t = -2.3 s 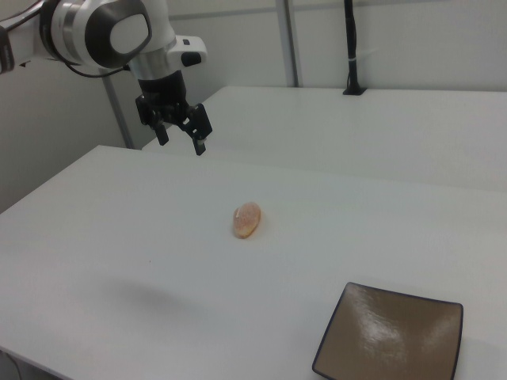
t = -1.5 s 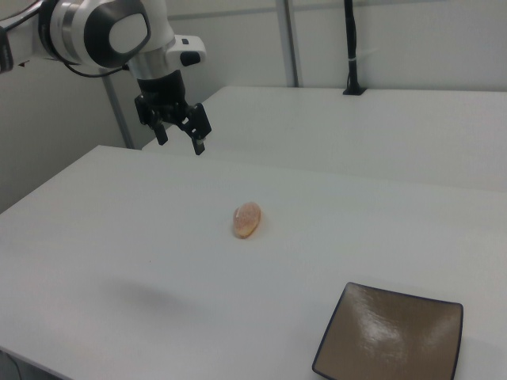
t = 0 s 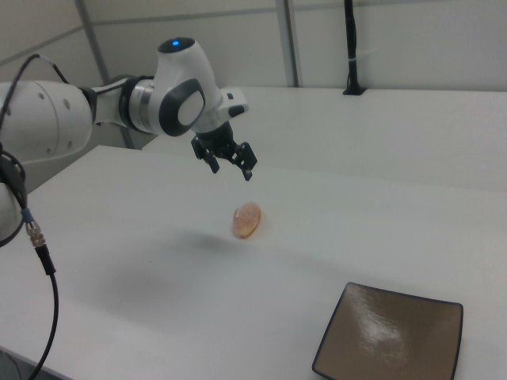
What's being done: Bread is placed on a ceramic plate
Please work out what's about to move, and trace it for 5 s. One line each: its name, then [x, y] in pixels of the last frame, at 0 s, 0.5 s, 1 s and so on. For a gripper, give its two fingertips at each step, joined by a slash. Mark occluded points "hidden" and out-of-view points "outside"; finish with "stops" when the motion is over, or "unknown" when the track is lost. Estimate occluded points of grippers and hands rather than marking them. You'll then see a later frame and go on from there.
bread roll: [247, 220] [247, 220] [247, 220] [247, 220] [247, 220] [247, 220] [244, 202] [232, 178] [217, 159] [242, 178] [267, 196]
gripper: [249, 179]/[219, 172] [253, 196]/[224, 192] [257, 210]/[229, 206] [260, 219]/[232, 216] [263, 220]/[236, 218] [256, 221]/[242, 220] [252, 214]/[245, 214] [241, 177]/[234, 177] [213, 159]/[205, 158] [215, 169]/[206, 168] [275, 200]/[264, 200]

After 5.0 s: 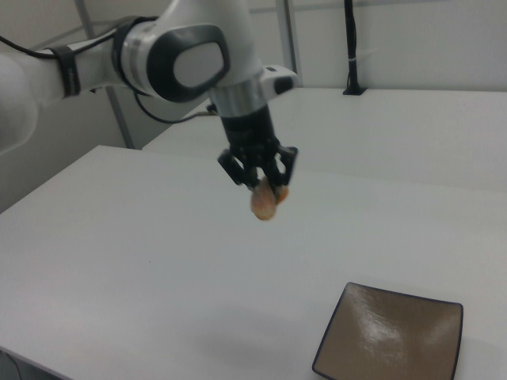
bread roll: [268, 197] [324, 259] [378, 319] [381, 328] [383, 338] [385, 344] stops
gripper: [277, 202]/[266, 202] [338, 269]/[325, 268] [387, 319]/[373, 317] [402, 345]/[385, 342] [413, 347]/[370, 339] [415, 314]/[363, 308] [382, 223]/[333, 216] [292, 162]/[255, 147] [205, 141]/[175, 128] [188, 152]/[157, 141] unknown

